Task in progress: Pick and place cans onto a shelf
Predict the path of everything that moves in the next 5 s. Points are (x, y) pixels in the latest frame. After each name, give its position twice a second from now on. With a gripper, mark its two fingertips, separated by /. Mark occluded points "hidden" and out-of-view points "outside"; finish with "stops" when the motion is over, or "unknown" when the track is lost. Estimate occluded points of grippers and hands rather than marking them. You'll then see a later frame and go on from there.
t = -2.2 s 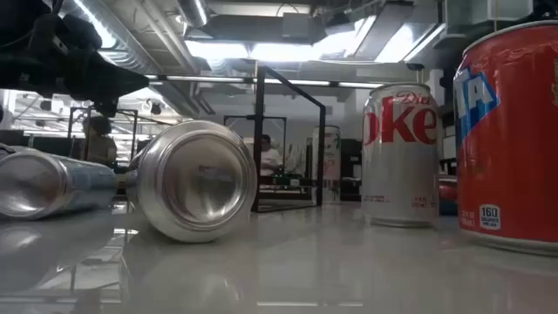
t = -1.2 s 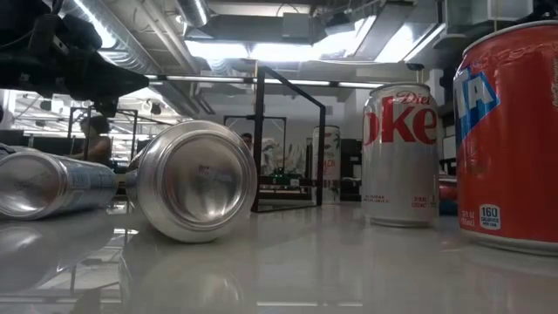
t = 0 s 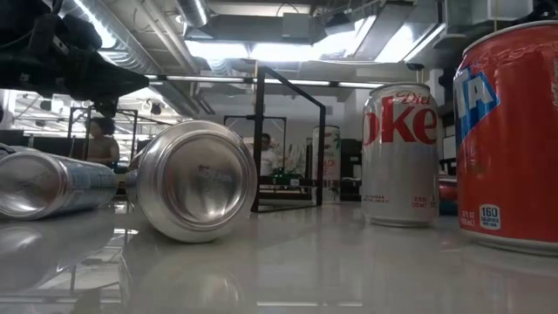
robot's right gripper: (440, 83)/(440, 83) (441, 78)/(435, 84) (444, 70)/(426, 96) (451, 4)/(433, 41) (403, 28)/(417, 38) (381, 83)/(387, 84) (376, 131)/(378, 135) (376, 143)/(376, 147) (379, 149)/(380, 153) (380, 152)/(380, 154) (381, 161)/(381, 161)

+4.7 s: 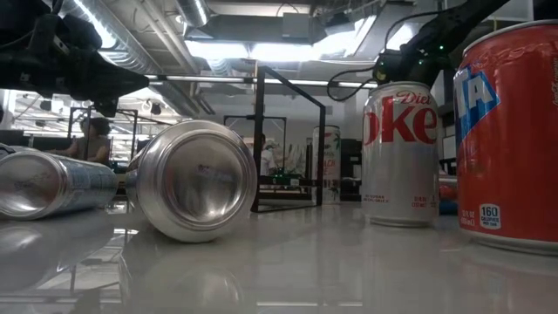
red Fanta can: hidden hidden hidden (343, 76) (307, 66) (296, 101) (289, 128) (287, 138) stops
robot's left gripper: (149, 84)/(149, 84) (149, 84)/(149, 84) (149, 84)/(149, 84) (149, 84)/(149, 84) (149, 84)/(149, 84) (151, 80)/(151, 80) (153, 68)/(153, 68) stops
robot's right gripper: (381, 154)/(381, 156) (381, 162)/(381, 162) (378, 130)/(379, 131) (343, 50)/(344, 56) (305, 52)/(302, 61) (290, 94)/(288, 102) (292, 105)/(289, 114) (286, 121)/(284, 128) stops

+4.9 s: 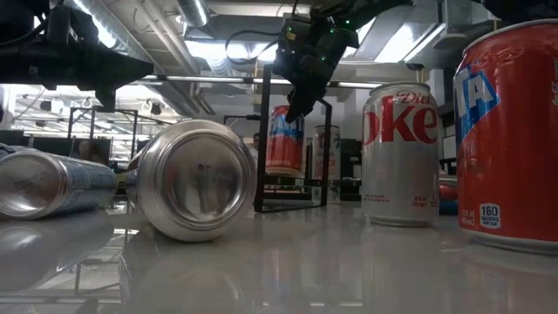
red Fanta can: (286, 141) (286, 143) (286, 144) (286, 144) (286, 144) (286, 144) (286, 144) (292, 143) (299, 142) stops
robot's left gripper: (154, 70)/(154, 70) (154, 70)/(154, 70) (154, 70)/(154, 70) (154, 65)/(154, 65) (178, 64)/(178, 64) (236, 70)/(236, 70) (266, 122)/(266, 122) (287, 137)/(287, 137) (292, 132)/(292, 132) (287, 122)/(287, 122) (268, 80)/(268, 80)
robot's right gripper: (286, 120)/(283, 128) (286, 119)/(282, 129) (287, 118)/(284, 128) (296, 83)/(294, 92) (314, 55)/(315, 58) (367, 31)/(362, 37) (384, 71)/(381, 74) (374, 76)/(372, 79) (374, 77)/(372, 79) (374, 75)/(372, 79) (382, 67)/(376, 83)

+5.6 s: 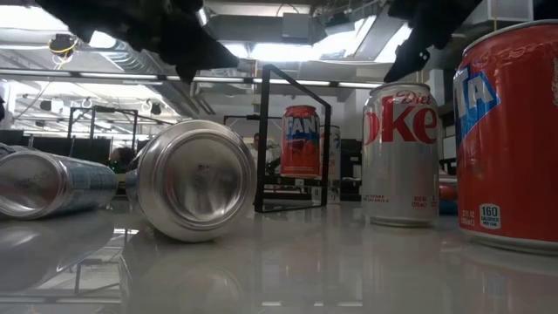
robot's right gripper: (397, 59)/(384, 81) (423, 29)/(395, 64) (449, 14)/(412, 56) (473, 17)/(434, 59) (512, 26)/(467, 65) (516, 61)/(483, 87) (491, 84)/(492, 108) (485, 110)/(495, 125) (486, 118)/(516, 133) (489, 132)/(524, 143) (489, 137)/(513, 144)

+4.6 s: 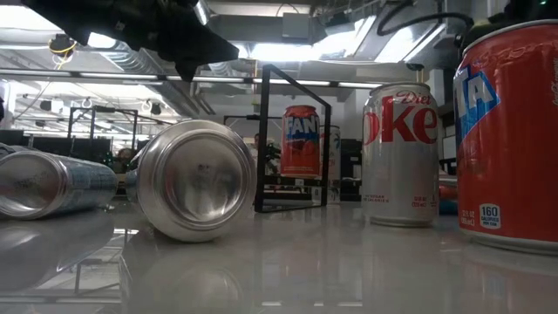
red Fanta can: (471, 192) (471, 192) hidden hidden (467, 162) stops
robot's right gripper: (489, 136)/(524, 146) (490, 137)/(509, 143) (498, 136)/(486, 141) (496, 138)/(461, 145) (499, 142)/(458, 147) (500, 141)/(455, 147) (505, 135)/(459, 142) (488, 102)/(446, 118) (487, 106)/(445, 121) (484, 126)/(450, 134) (475, 125)/(450, 131)

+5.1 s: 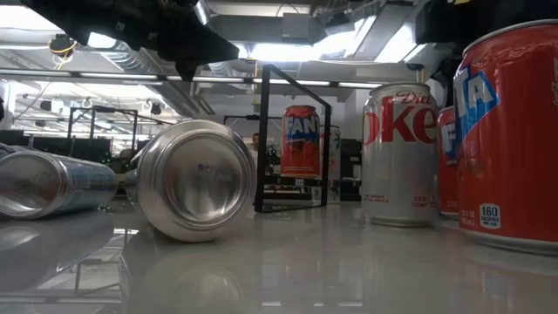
red Fanta can: (465, 161) (461, 159) (461, 159) (461, 159) (459, 146) (445, 101) (419, 66) (392, 83) (366, 126) (341, 169) (330, 187)
robot's left gripper: (239, 54)/(239, 54) (239, 54)/(239, 54) (239, 54)/(239, 54) (239, 54)/(239, 54) (247, 12)/(247, 12) outside outside outside (349, 24)/(357, 6) (332, 11)/outside outside
robot's right gripper: (474, 123)/(449, 130) (464, 116)/(441, 124) (465, 116)/(442, 124) (466, 116)/(441, 125) (468, 113)/(443, 124) (449, 54)/(427, 75) (413, 6)/(400, 31) (396, 23)/(390, 42) (410, 49)/(401, 63) (400, 62)/(387, 73) (386, 52)/(376, 64)

